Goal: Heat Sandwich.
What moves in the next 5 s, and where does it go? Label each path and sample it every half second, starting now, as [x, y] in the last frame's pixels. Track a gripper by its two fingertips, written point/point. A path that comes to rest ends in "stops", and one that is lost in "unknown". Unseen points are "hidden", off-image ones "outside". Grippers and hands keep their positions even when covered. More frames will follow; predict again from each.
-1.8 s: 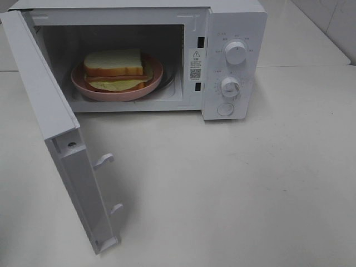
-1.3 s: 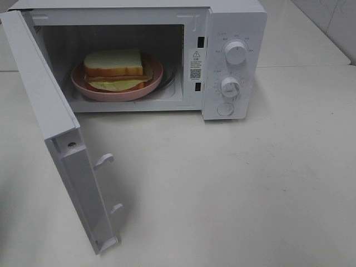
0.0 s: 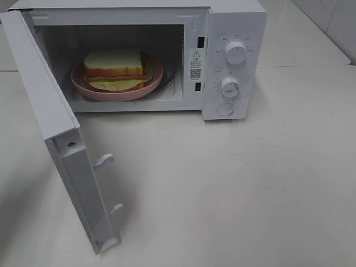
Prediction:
white microwave door: [60, 130] [82, 115] [100, 100] [105, 89] [109, 77] [113, 68] stops
left gripper: outside outside [68, 68]/[71, 72] [95, 60]/[99, 63] [121, 51]/[126, 53] [143, 44]/[149, 45] [145, 43]/[151, 44] [152, 60]/[161, 66] [178, 108]/[185, 116] [163, 143]/[165, 150] [114, 161]/[111, 169]

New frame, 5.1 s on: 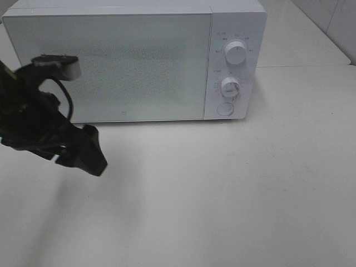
left gripper: [105, 164]/[100, 173] [29, 135]/[25, 146] outside outside outside outside outside outside outside outside outside

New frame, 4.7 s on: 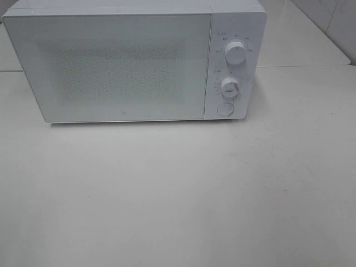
right gripper: outside outside outside outside outside [341, 71]/[345, 63] [315, 77]/[319, 69] [280, 91]/[285, 84] [253, 95]/[258, 91] [234, 90]/[248, 89] [223, 86]/[246, 85]

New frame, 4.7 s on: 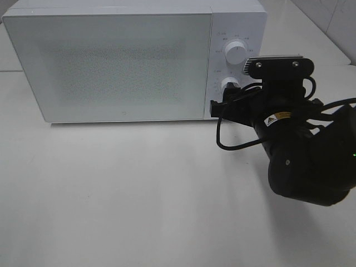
right gripper: [229, 88]/[248, 87] [219, 84]/[245, 84] [213, 84]/[243, 83] [217, 87]/[241, 86] [221, 87]/[238, 87] [221, 86]/[238, 87] [223, 83]/[237, 91] [226, 81]/[234, 94] [229, 78]/[231, 96] stops

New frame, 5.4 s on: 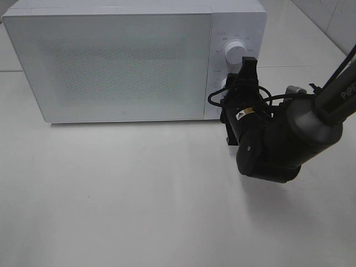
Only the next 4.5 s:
right gripper: [231, 77]/[229, 97] [230, 74]/[229, 106] [229, 70]/[230, 111] [231, 90]/[233, 115] [234, 111]/[235, 119] [236, 131]/[238, 123] [260, 166]/[258, 156] [326, 176]/[321, 160] outside outside

